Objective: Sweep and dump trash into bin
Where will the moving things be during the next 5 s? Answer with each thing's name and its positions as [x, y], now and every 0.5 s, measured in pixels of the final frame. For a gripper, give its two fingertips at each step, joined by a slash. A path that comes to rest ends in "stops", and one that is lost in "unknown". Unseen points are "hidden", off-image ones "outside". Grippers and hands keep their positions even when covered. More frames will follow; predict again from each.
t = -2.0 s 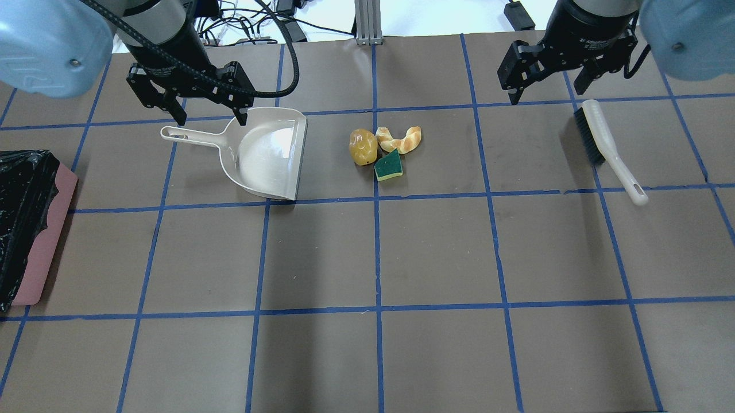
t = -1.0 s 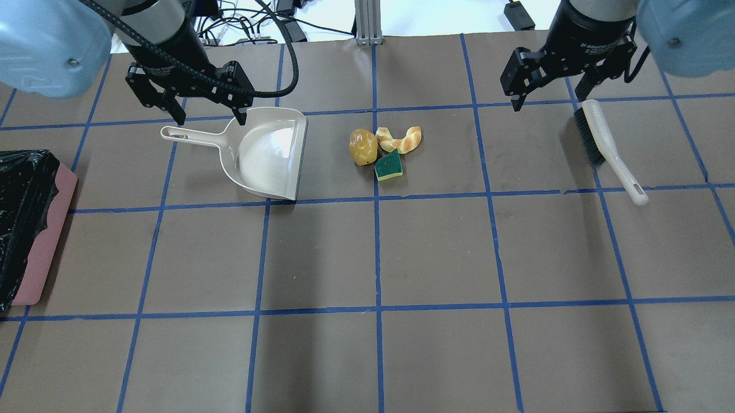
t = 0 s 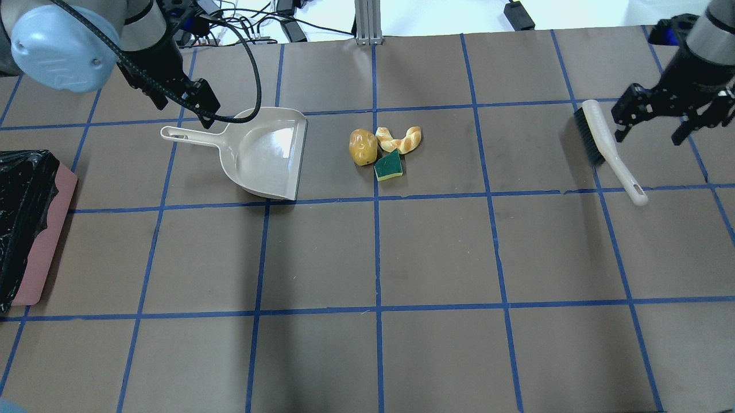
white hand brush with black bristles: [606, 145] [606, 145] [606, 145] [606, 145] [606, 145] [607, 144] [610, 138] [600, 122] [568, 119] [511, 122] [467, 131]
robot's left gripper: [167, 109]/[210, 126] [162, 104]/[194, 129] [177, 104]/[206, 127] [179, 104]/[198, 132] [182, 106]/[190, 138] [188, 109]/[191, 142] [179, 117]/[181, 148] [185, 122]/[187, 153] [192, 123]/[192, 154] [196, 129]/[196, 156] [200, 129]/[201, 151]
robot's right gripper: [617, 139]/[670, 142] [623, 180]/[669, 184] [613, 195]/[652, 195] [610, 192]/[650, 190] [612, 191]/[647, 188] [620, 191]/[638, 189] [627, 184]/[639, 184] [617, 170]/[630, 168] [578, 164]/[592, 162] [516, 163]/[530, 161] [470, 173]/[483, 171]

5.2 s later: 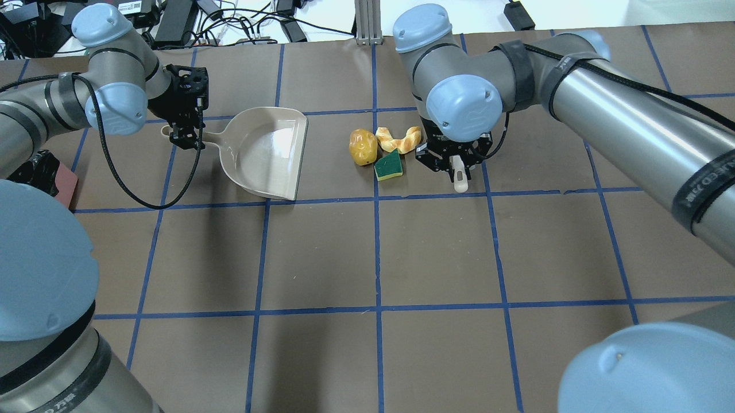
white hand brush with black bristles: [450, 135] [435, 144] [420, 152] [410, 155] [404, 156] [399, 157] [393, 158] [385, 161] [377, 164] [370, 165] [364, 165]
yellow-brown potato: [363, 146] [363, 146] [363, 146] [363, 146] [362, 146] [360, 146] [356, 147] [350, 148] [345, 149] [341, 149] [336, 149]
robot's right gripper: [455, 180]/[468, 178] [433, 192]/[445, 192] [421, 197]/[433, 196] [412, 199]/[424, 199] [406, 201]/[418, 201] [405, 202]/[417, 202] [394, 202]/[406, 202] [387, 207]/[398, 208] [376, 209]/[388, 210] [367, 212]/[379, 214] [360, 210]/[372, 213]

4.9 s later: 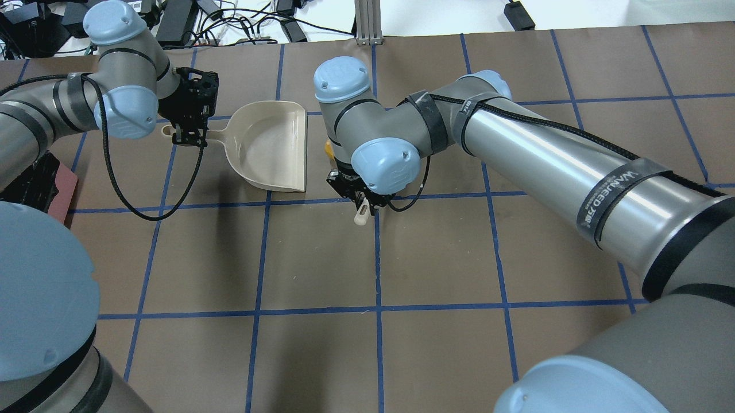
white hand brush with black bristles: [365, 165] [356, 166] [347, 166] [342, 165] [338, 165] [328, 166] [315, 164] [299, 161] [285, 159] [274, 158] [281, 154]
yellow-brown potato: [338, 149] [327, 149] [319, 148] [316, 148] hidden hidden hidden hidden [252, 143] stops
robot's right gripper: [362, 210]/[373, 213] [352, 212]/[363, 215] [342, 211]/[353, 214] [337, 210]/[348, 213] [331, 210]/[342, 213] [316, 213]/[327, 216] [301, 207]/[312, 210] [285, 204]/[297, 208] [268, 204]/[279, 207] [256, 202]/[268, 206] [263, 199]/[274, 203]

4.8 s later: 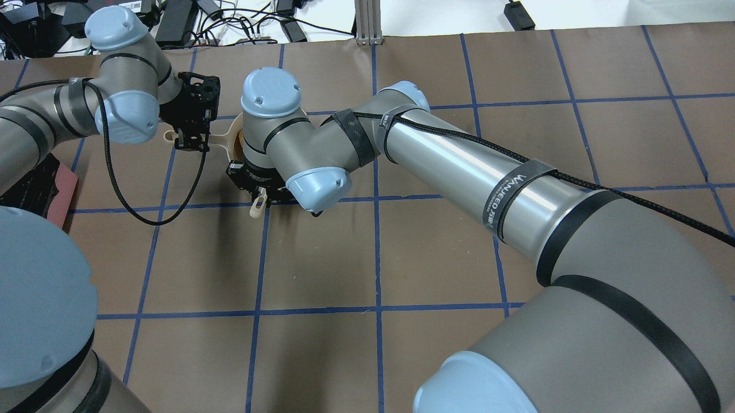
white hand brush with black bristles: [273, 157] [292, 150] [310, 138] [323, 135] [335, 133] [342, 134] [332, 148] [302, 153] [275, 158] [283, 148] [348, 124]
green and yellow sponge: hidden hidden hidden hidden hidden [318, 150] hidden hidden hidden [283, 170] [274, 164]
robot's right gripper: [256, 200]/[268, 204] [279, 195]/[291, 199] [302, 182]/[314, 186] [296, 185]/[308, 188] [315, 184]/[327, 187] [342, 177]/[354, 179] [333, 197]/[345, 198] [301, 200]/[313, 202] [263, 204]/[275, 207] [277, 194]/[289, 197] [340, 168]/[353, 171]

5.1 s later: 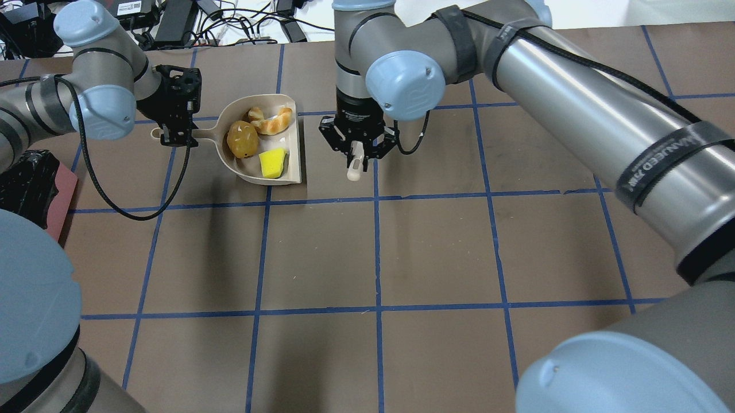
beige dustpan: [253, 139] [211, 131] [131, 134] [35, 149] [2, 163] hidden hidden hidden hidden [30, 148] [123, 133]
white hand brush with black bristles: [358, 120] [429, 125] [488, 129] [541, 132] [590, 135] [603, 138] [601, 140] [604, 143] [605, 145] [614, 148] [644, 148]
yellow-brown potato: [242, 139] [201, 131] [121, 134] [36, 148] hidden hidden [10, 219] [16, 210] stops
croissant: [270, 122] [230, 113] [156, 115] [75, 126] hidden hidden [6, 197] [9, 194] [9, 194] hidden hidden
green and yellow sponge: [272, 163] [231, 154] [152, 156] [68, 170] hidden hidden [1, 234] [3, 228] stops
robot's left gripper: [196, 134]/[196, 146] [153, 128]/[152, 140] [62, 126]/[60, 140] outside outside outside outside outside outside outside [62, 110]/[60, 124]
robot's right gripper: [350, 167]/[363, 170] [417, 174]/[430, 177] [485, 177]/[499, 179] [548, 180]/[562, 180] [603, 183]/[616, 183] [617, 183]/[631, 183] [617, 186]/[630, 185] [623, 188]/[636, 187] [624, 190]/[637, 189] [619, 186]/[656, 183] [631, 157]/[682, 152]

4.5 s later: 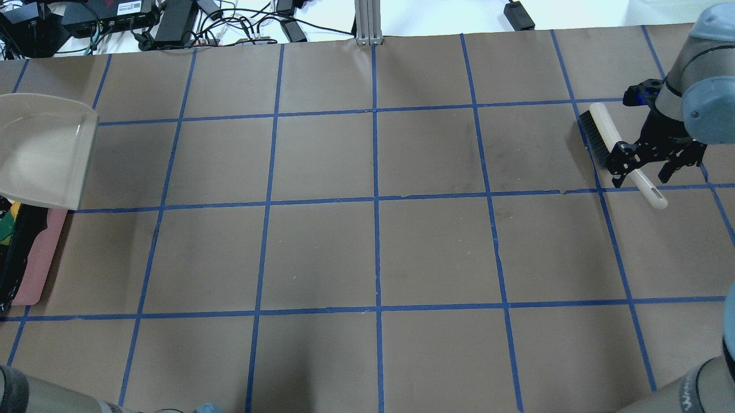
beige dustpan: [30, 148] [126, 133] [220, 119] [237, 135] [246, 140] [250, 140] [256, 142] stops
white hand brush with black bristles: [614, 148] [645, 148] [675, 148] stops
robot's left gripper: outside [66, 110]/[63, 124] [158, 109]/[156, 121] [187, 121]/[184, 133] [191, 126]/[189, 137] [195, 124]/[192, 136] [203, 127]/[200, 139] [201, 127]/[198, 140] [202, 121]/[199, 141] [197, 110]/[193, 131] [183, 98]/[183, 121]
robot's right gripper: [618, 186]/[657, 182] [632, 156]/[682, 151] [650, 126]/[708, 119] [631, 101]/[694, 95] [551, 94]/[614, 89] [525, 99]/[587, 93] [515, 98]/[576, 94] stops

